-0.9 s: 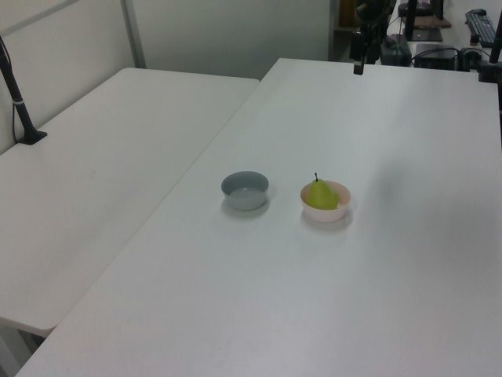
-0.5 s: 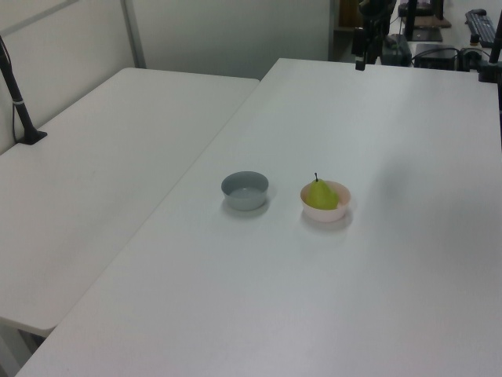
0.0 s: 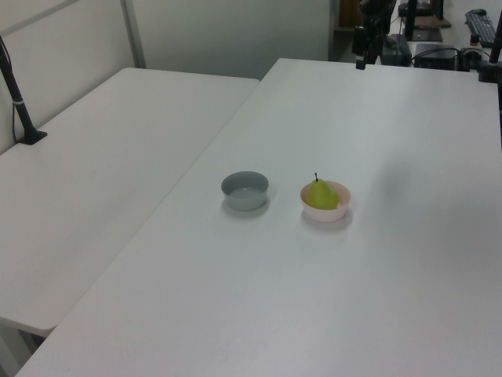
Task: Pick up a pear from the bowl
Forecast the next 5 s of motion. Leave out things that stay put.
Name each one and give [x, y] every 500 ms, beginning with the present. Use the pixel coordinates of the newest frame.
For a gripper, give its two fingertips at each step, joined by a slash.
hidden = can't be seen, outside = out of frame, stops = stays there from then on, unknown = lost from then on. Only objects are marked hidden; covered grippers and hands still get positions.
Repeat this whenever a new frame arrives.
green pear: [322, 196] [322, 196] [322, 196] [322, 196] [322, 196] [322, 196] [322, 196] [322, 196] [320, 194] [323, 158] [333, 115]
gripper: [376, 55]/[361, 69] [374, 58]/[359, 72] [356, 88]/[346, 104] [336, 118]/[330, 137] [322, 161]/[319, 182] [325, 177]/[325, 200] [324, 184]/[325, 206] [324, 189]/[324, 210] [322, 189]/[323, 207] [325, 144]/[325, 161] [336, 107]/[333, 121]

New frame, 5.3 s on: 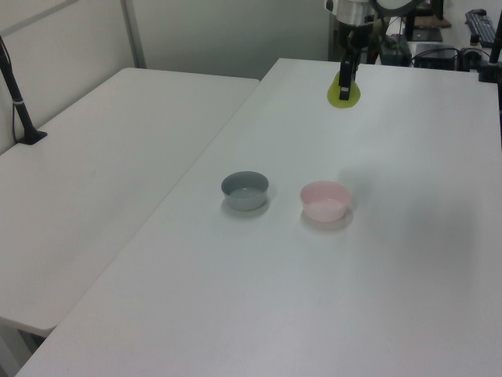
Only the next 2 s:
green pear: [344, 90] [342, 113] [333, 143] [329, 159] [329, 161]
gripper: [349, 87]/[344, 99] [348, 107]/[343, 120] [336, 140]/[333, 153] [334, 153]/[331, 167] [334, 151]/[330, 168]

